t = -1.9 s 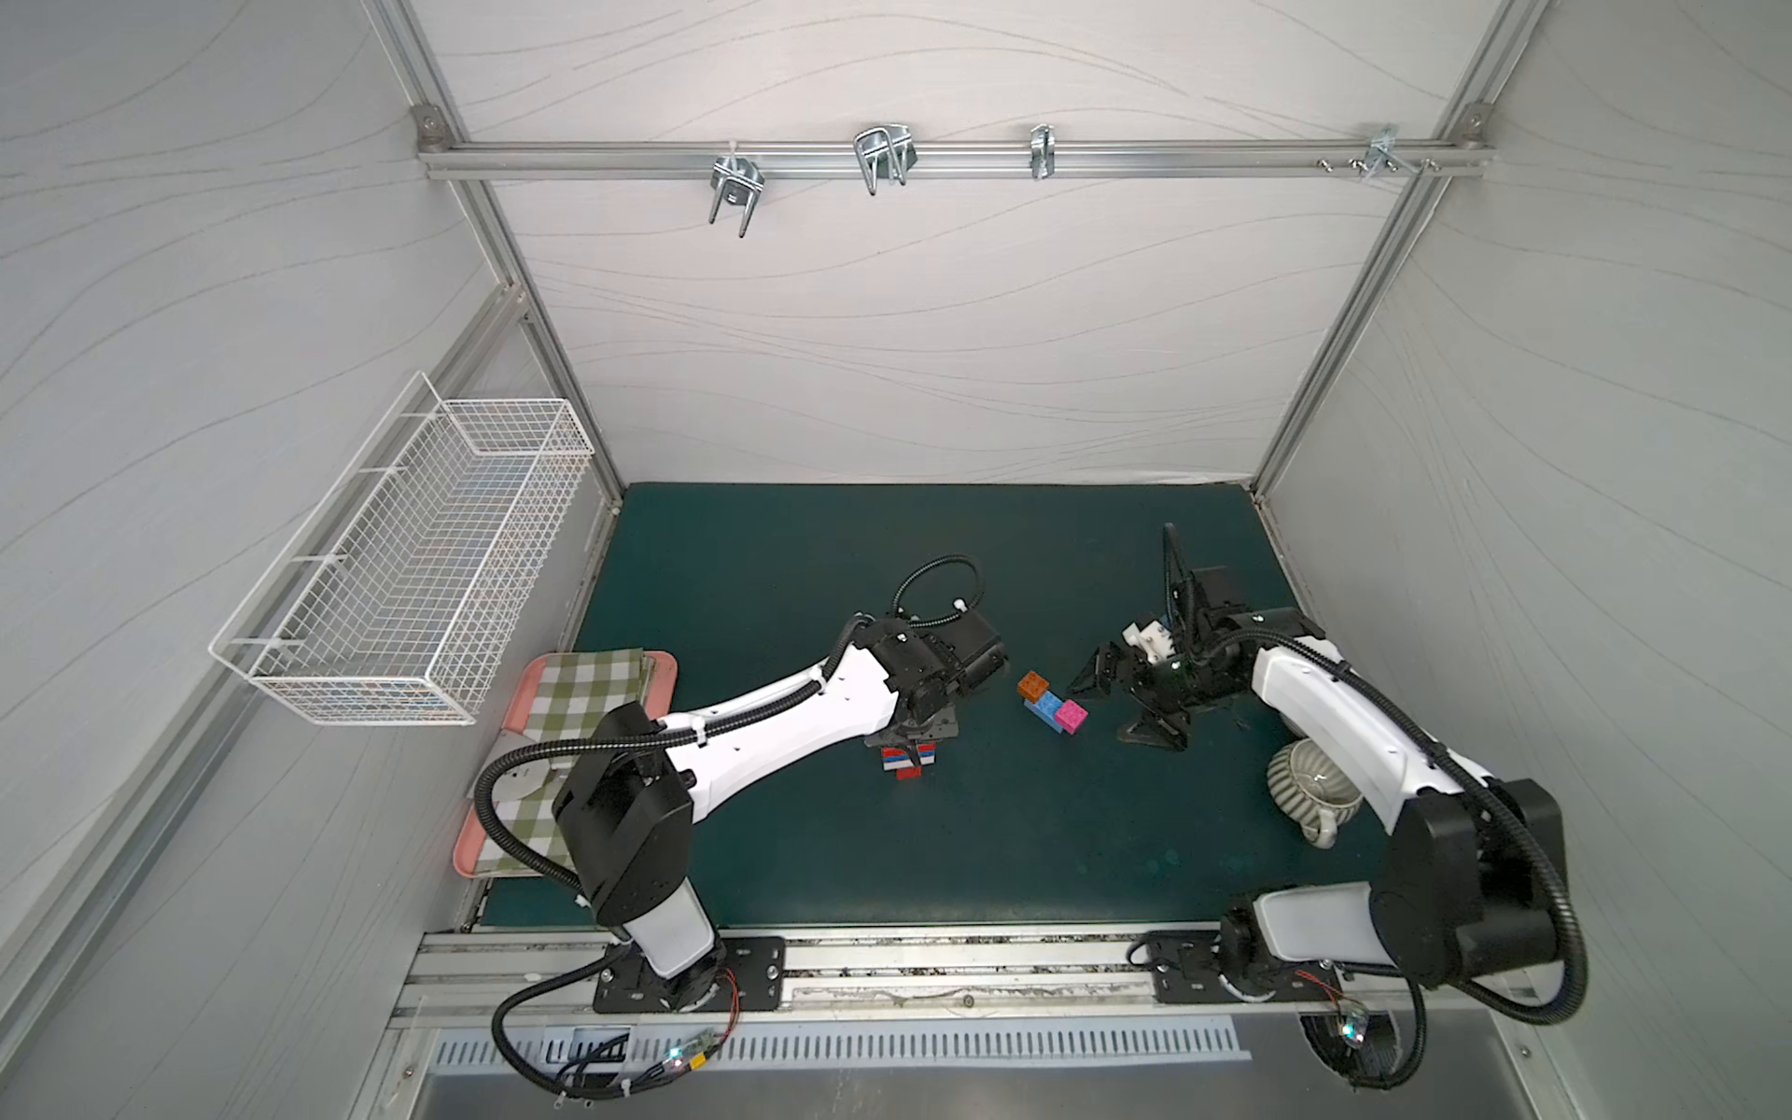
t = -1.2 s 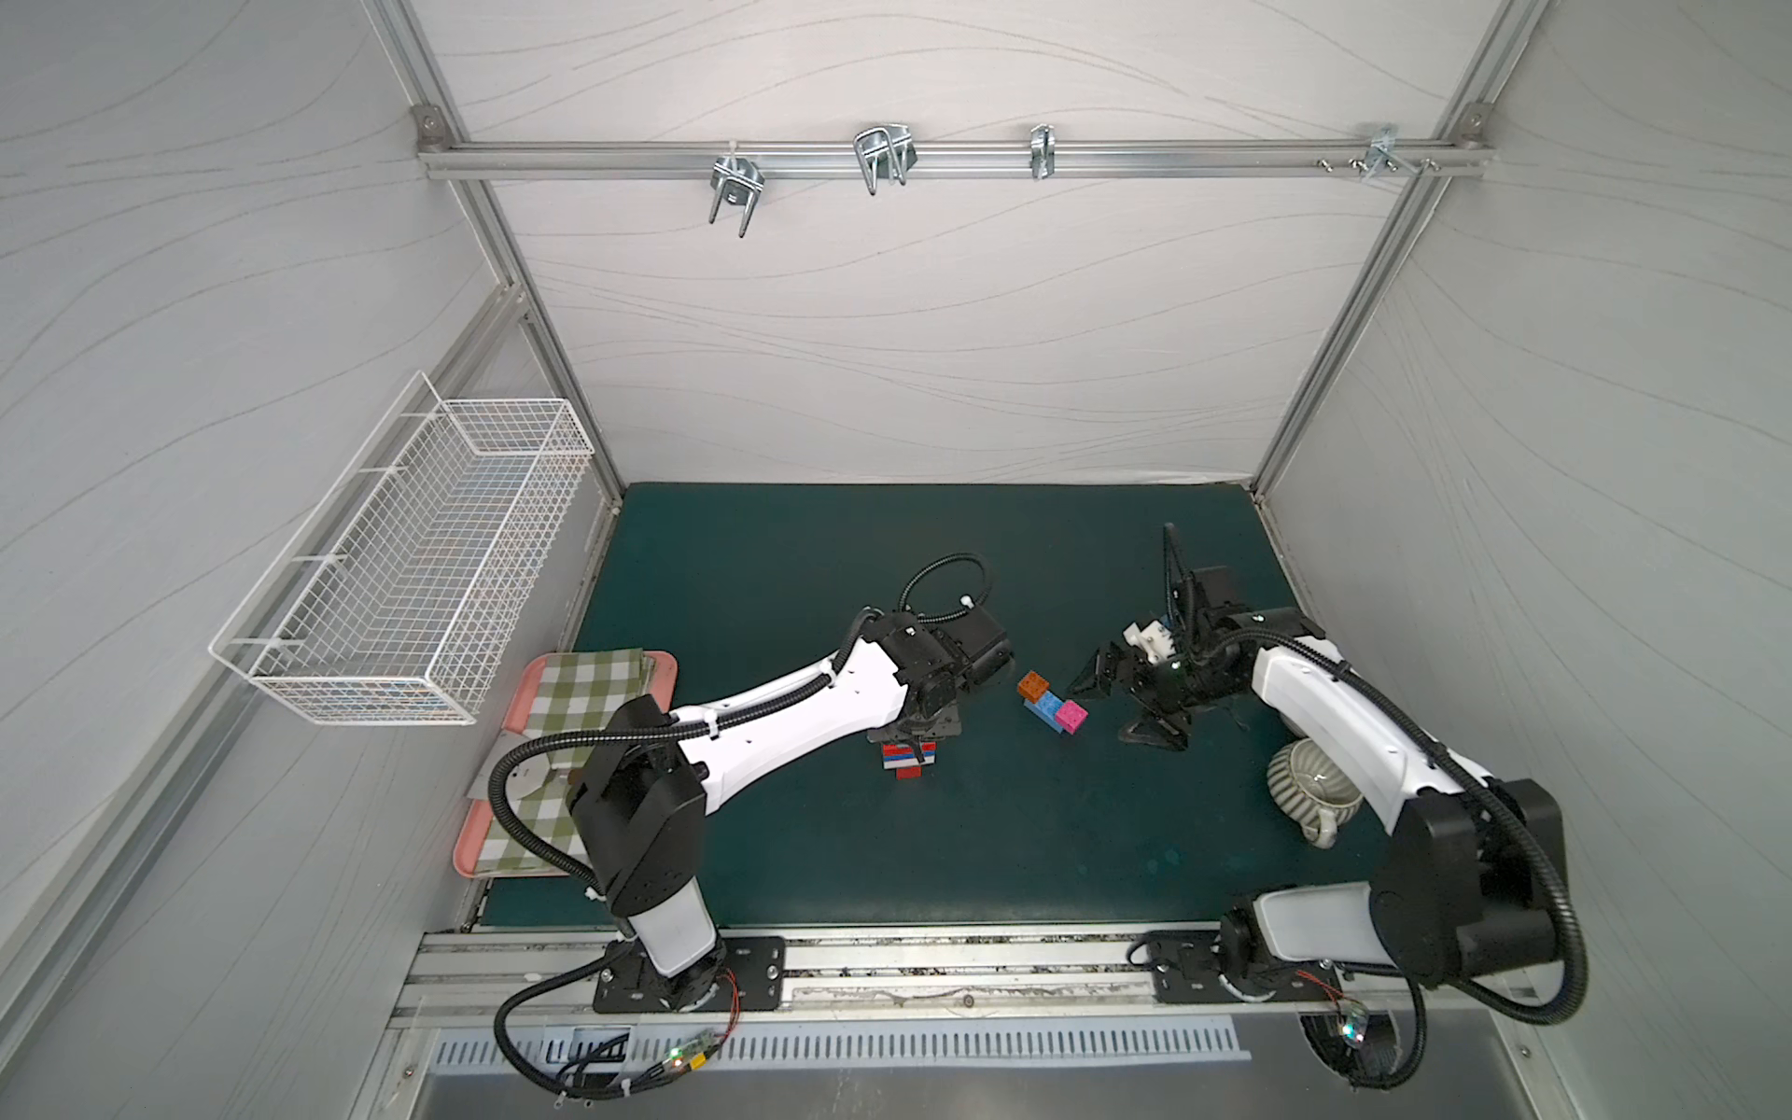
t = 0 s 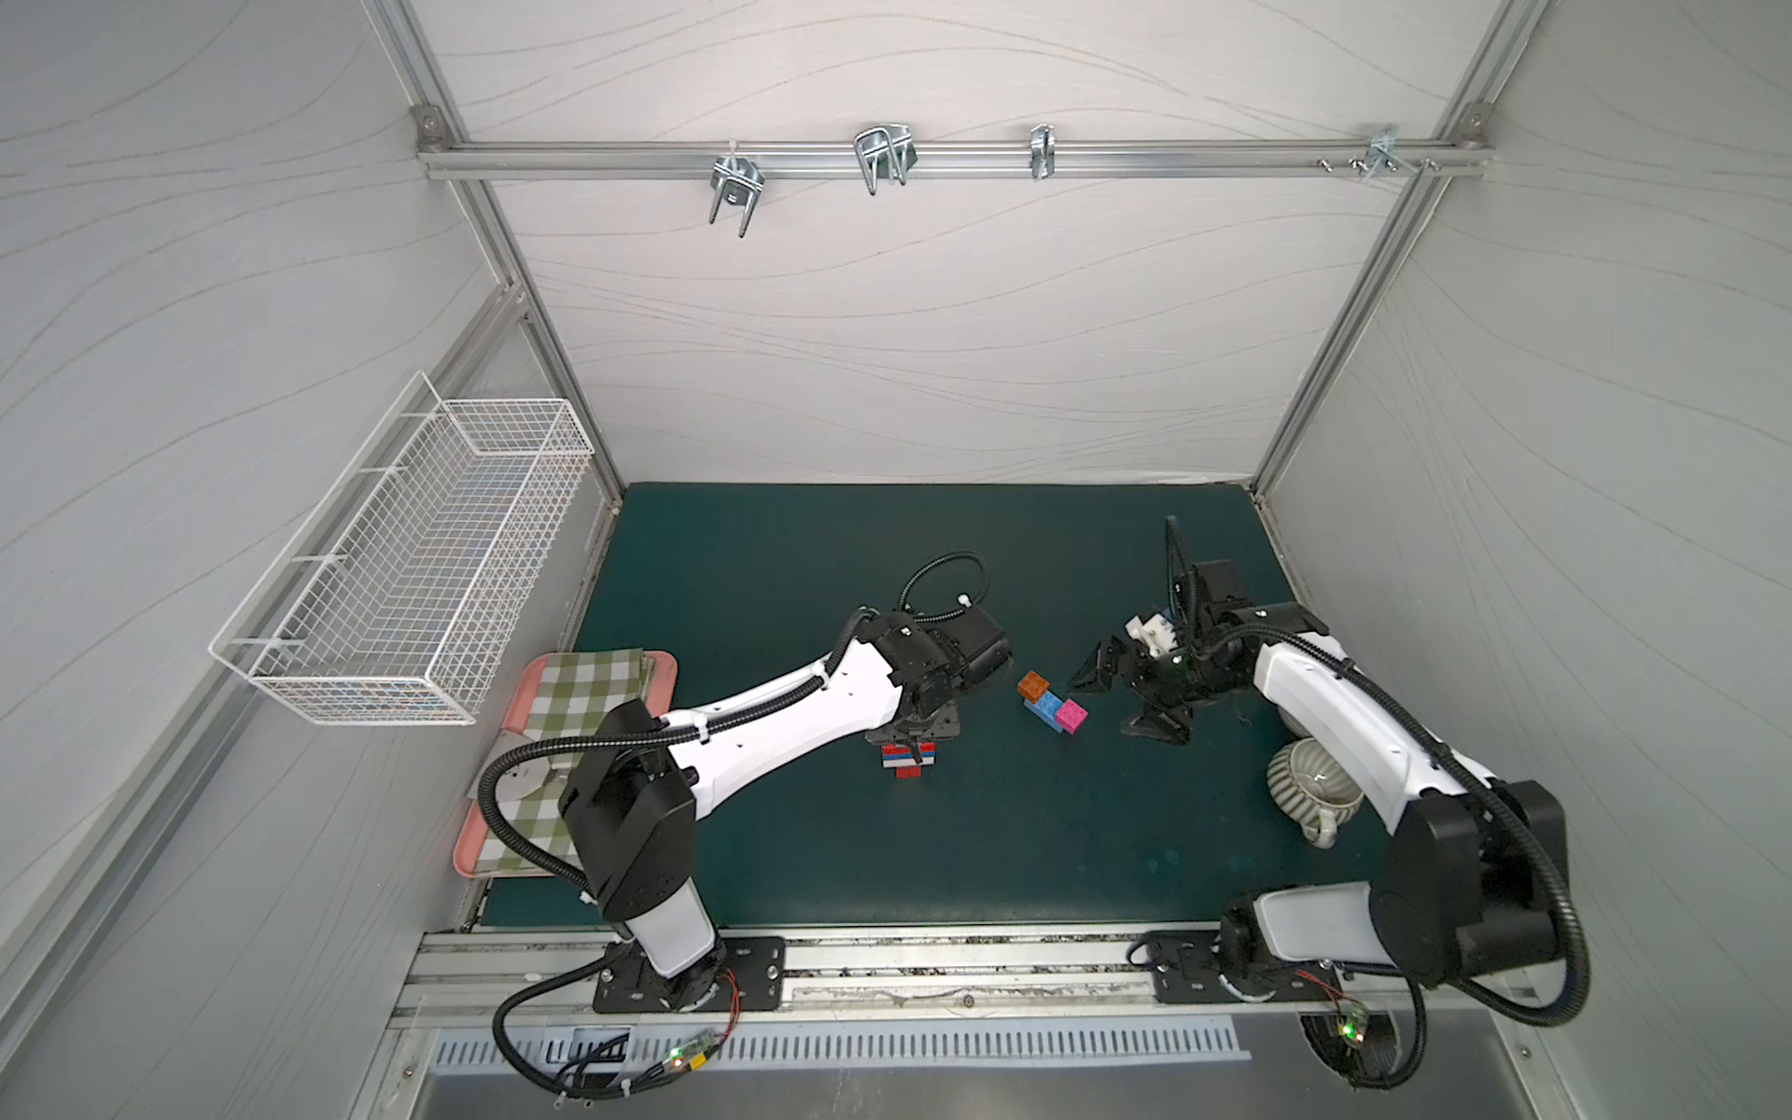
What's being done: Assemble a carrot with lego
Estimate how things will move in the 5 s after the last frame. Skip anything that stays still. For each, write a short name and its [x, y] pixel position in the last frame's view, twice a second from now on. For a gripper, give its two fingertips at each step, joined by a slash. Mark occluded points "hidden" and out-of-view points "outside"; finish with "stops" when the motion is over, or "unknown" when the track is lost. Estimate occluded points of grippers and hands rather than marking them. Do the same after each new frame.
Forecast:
orange, blue and pink lego piece: [1050, 703] [1050, 703] [1050, 703] [1046, 705] [1042, 708] [1041, 708] [1040, 706] [1038, 706] [1036, 706] [1022, 686] [966, 672]
left gripper: [888, 742]/[932, 736] [879, 731]/[938, 717] [812, 745]/[871, 717] [807, 755]/[864, 726] [802, 765]/[858, 735] [801, 768]/[857, 737] [801, 769]/[857, 738] [801, 770]/[857, 739] [801, 770]/[857, 739] [787, 781]/[843, 745] [745, 787]/[798, 745]
right gripper: [1070, 683]/[1123, 731] [1033, 669]/[1095, 689] [1016, 692]/[1081, 706] [1014, 699]/[1076, 707] [1011, 707]/[1071, 708] [1013, 708]/[1066, 707] [1017, 708]/[1062, 705] [1019, 708]/[1058, 703] [1019, 708]/[1056, 703] [1005, 692]/[1042, 680] [955, 683]/[983, 664]

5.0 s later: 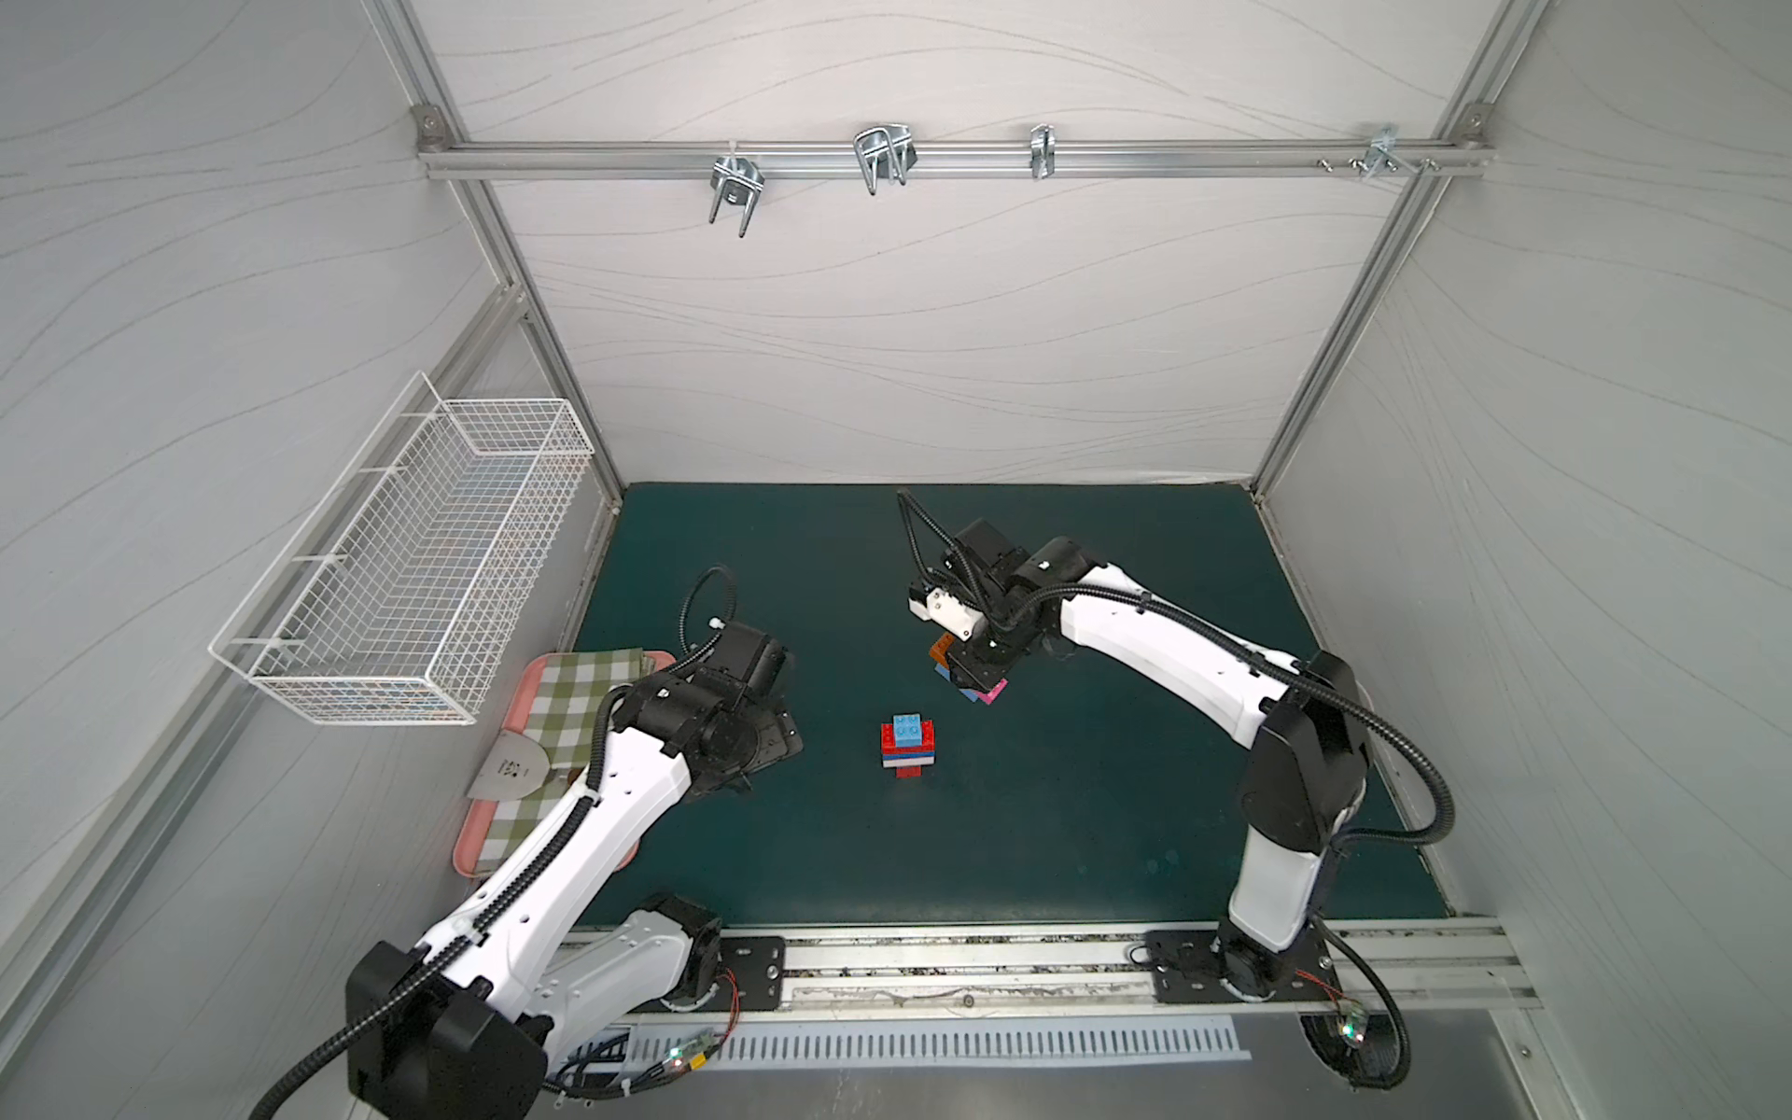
orange, blue and pink lego piece: [966, 672] [937, 690] [907, 708] [902, 716] stops
right gripper: [955, 683]/[983, 664] [932, 701]/[950, 679] [909, 719]/[917, 694] [904, 727]/[910, 702] stops

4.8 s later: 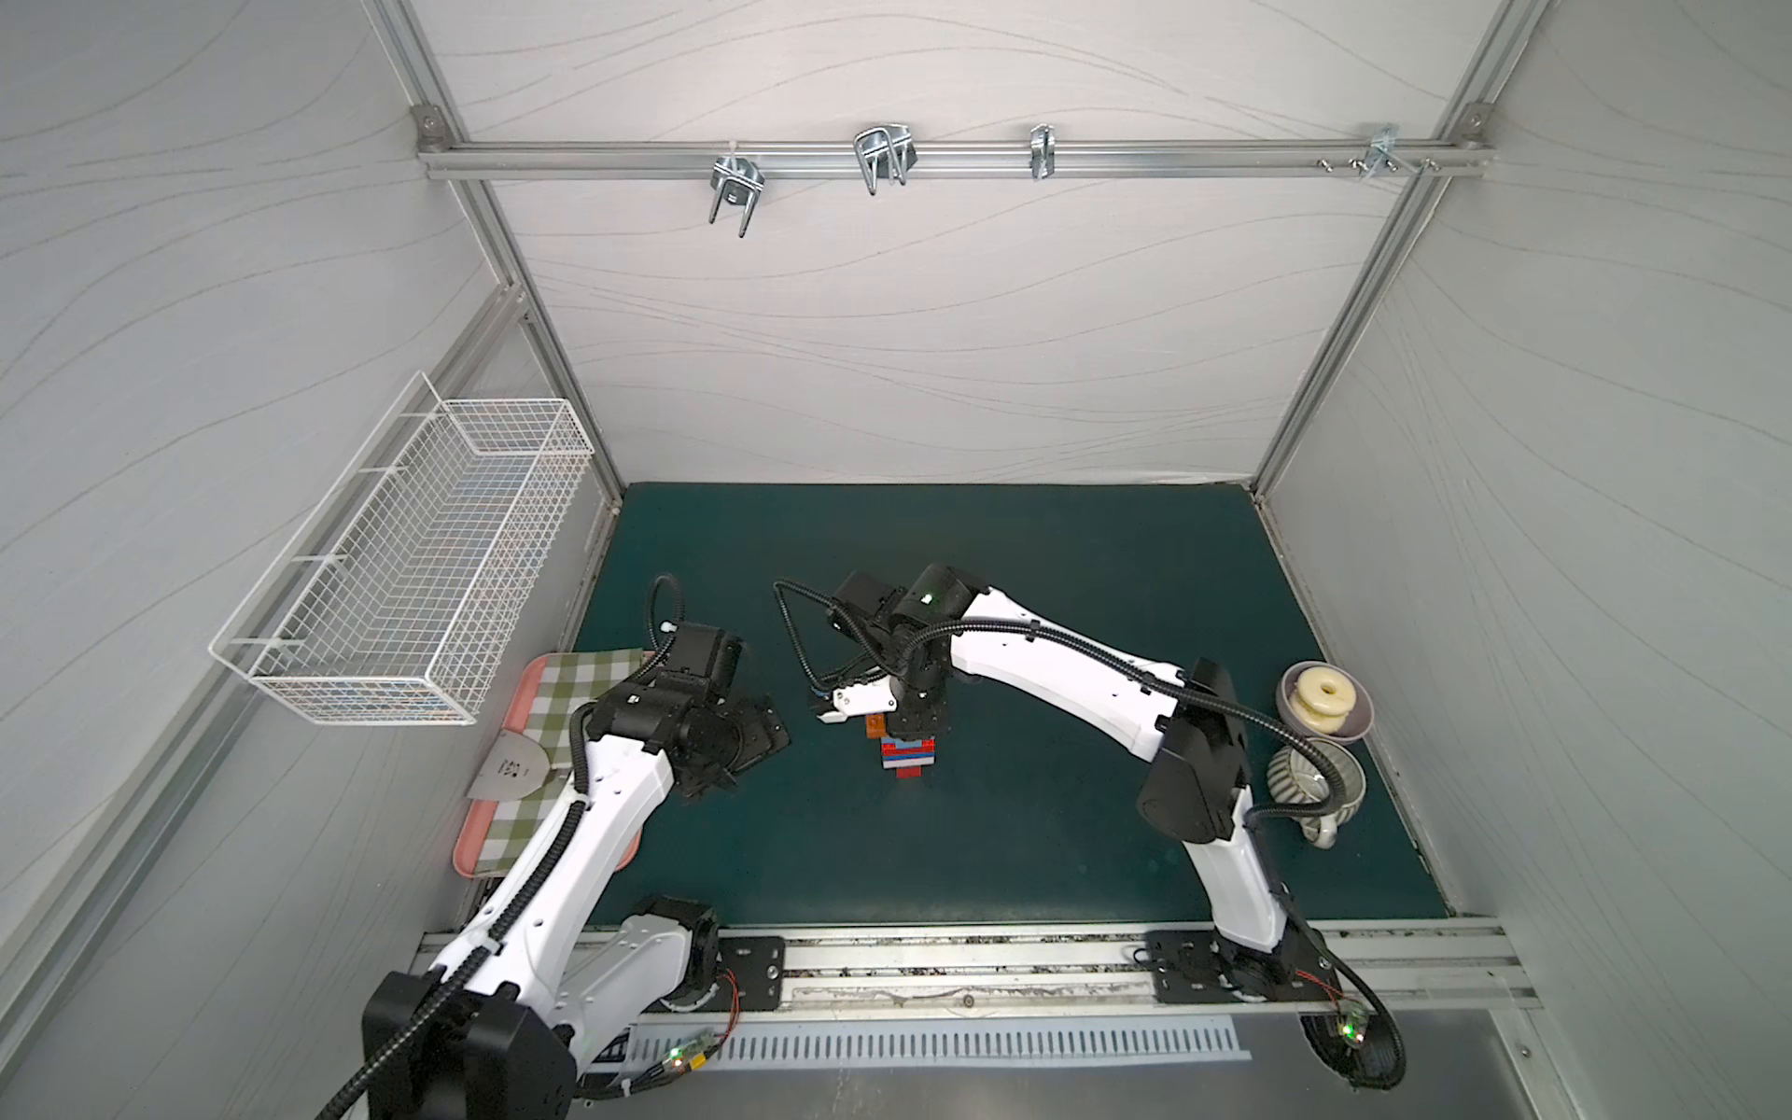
red, white and blue lego stack: [907, 748] [905, 748] [904, 748] [904, 748] [904, 748] [904, 750] [903, 753] [902, 756] [904, 759] [938, 735] [958, 745]
orange, blue and pink lego piece: [904, 725] [904, 721] [904, 720] [904, 720] [904, 720] [904, 720] [903, 720] [902, 720] [904, 709] [936, 674] [952, 680]
right gripper: [907, 736]/[910, 711] [905, 739]/[908, 707] [907, 741]/[914, 699] [949, 740]/[970, 701] [943, 755]/[971, 720] [925, 760]/[952, 728] [909, 761]/[935, 731] [893, 762]/[918, 734] [901, 751]/[921, 728] [933, 719]/[953, 699] [955, 714]/[972, 694]

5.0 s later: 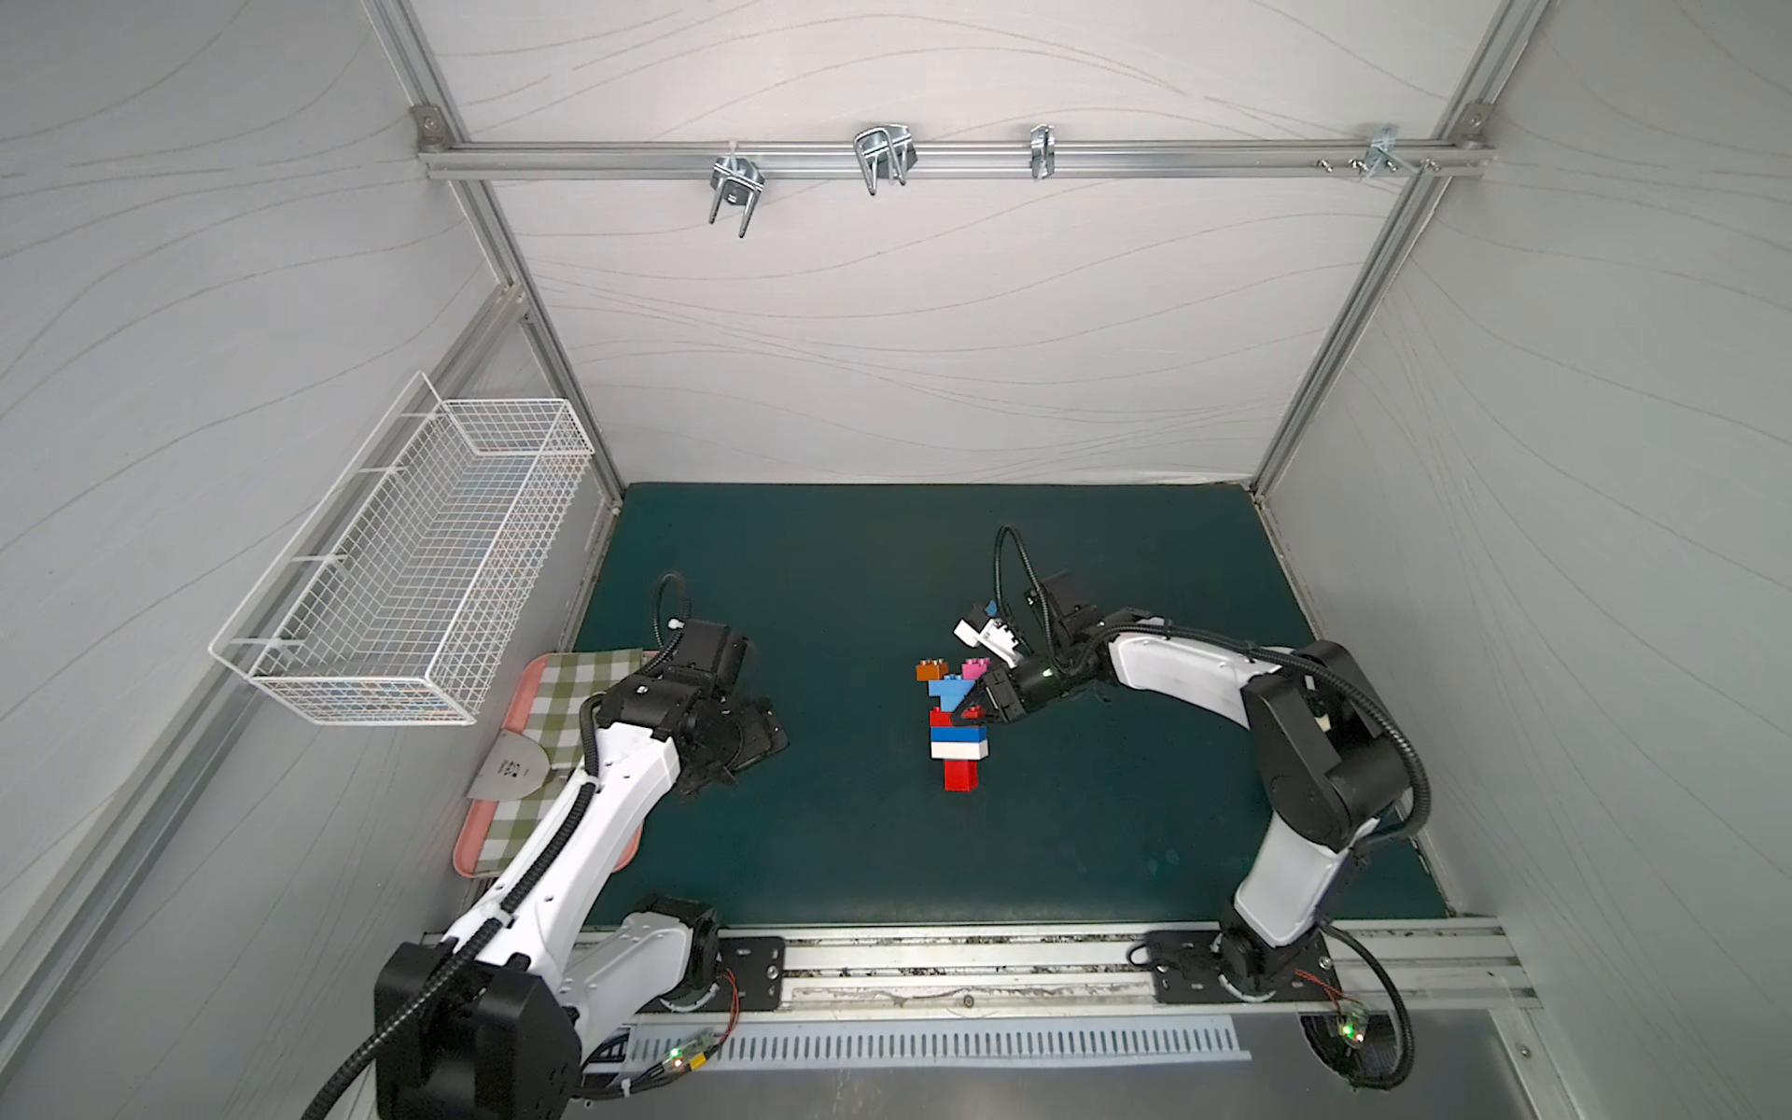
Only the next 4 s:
orange, blue and pink lego piece: [952, 680] [961, 692] [970, 703] [976, 707] stops
left gripper: [728, 781]/[784, 742] [728, 781]/[784, 742] [728, 781]/[784, 742] [731, 778]/[785, 738] [726, 746]/[775, 710] [712, 685]/[750, 662] [726, 666]/[745, 646] [737, 659]/[754, 642] [739, 669]/[759, 652]
right gripper: [955, 714]/[972, 694] [964, 724]/[979, 705] [973, 734]/[987, 715] [986, 735]/[998, 713] [1016, 701]/[1027, 679] [1065, 638]/[1072, 623] [1112, 665]/[1101, 636] stops

